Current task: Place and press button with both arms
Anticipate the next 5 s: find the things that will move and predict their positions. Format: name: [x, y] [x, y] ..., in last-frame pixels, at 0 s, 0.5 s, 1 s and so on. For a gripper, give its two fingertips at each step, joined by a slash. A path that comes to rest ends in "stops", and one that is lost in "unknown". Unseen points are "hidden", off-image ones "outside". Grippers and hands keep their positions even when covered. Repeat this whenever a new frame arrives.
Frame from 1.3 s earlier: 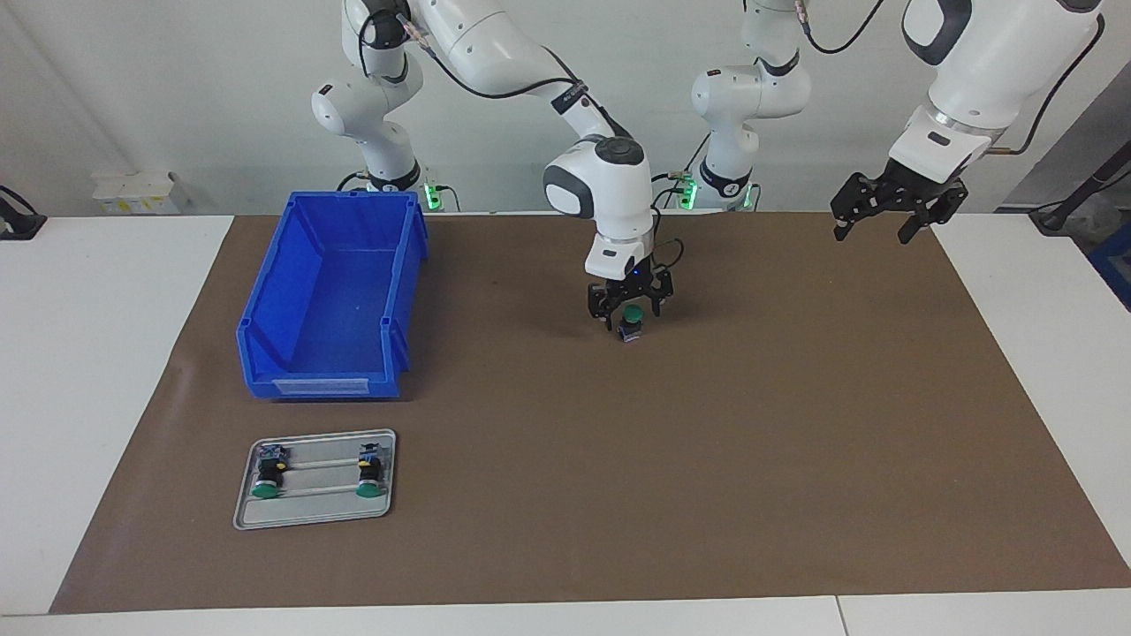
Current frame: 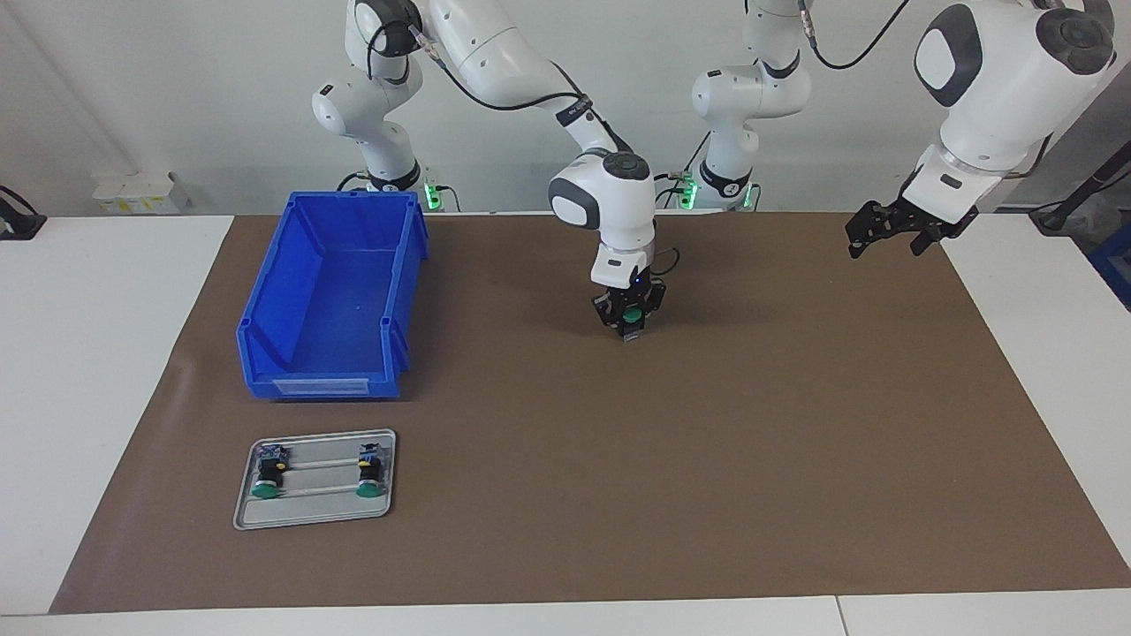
green push button: [631, 325] [597, 307] [472, 287] [318, 292] [308, 312] [326, 325] [338, 334] stops
robot's right gripper: [621, 334]/[640, 328] [606, 324]/[627, 319] [454, 294]/[482, 290] [293, 298]/[323, 296] [303, 320]/[327, 320] [326, 340]/[348, 339] [335, 345]/[358, 346] [314, 337]/[363, 337] [266, 290]/[325, 289] [216, 240]/[281, 242] [222, 249]/[286, 251]

